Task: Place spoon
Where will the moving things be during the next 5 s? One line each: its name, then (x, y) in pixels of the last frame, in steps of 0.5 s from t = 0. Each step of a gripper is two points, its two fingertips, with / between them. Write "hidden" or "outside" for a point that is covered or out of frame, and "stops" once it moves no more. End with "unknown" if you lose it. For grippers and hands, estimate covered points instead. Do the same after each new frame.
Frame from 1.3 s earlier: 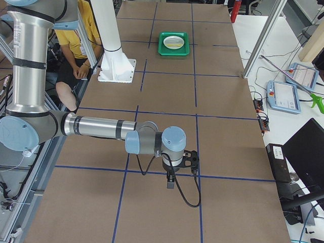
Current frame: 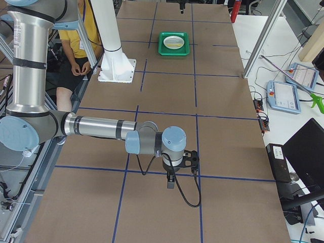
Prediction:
right gripper: (182, 14)/(182, 12) (179, 31)/(179, 29) (175, 41)/(175, 40) (175, 44)/(175, 43) (175, 46)/(175, 44) (175, 47)/(175, 45) (175, 47)/(175, 45) (175, 45)/(175, 44) (176, 44)/(176, 43) (175, 47)/(175, 45) (175, 49)/(175, 47)

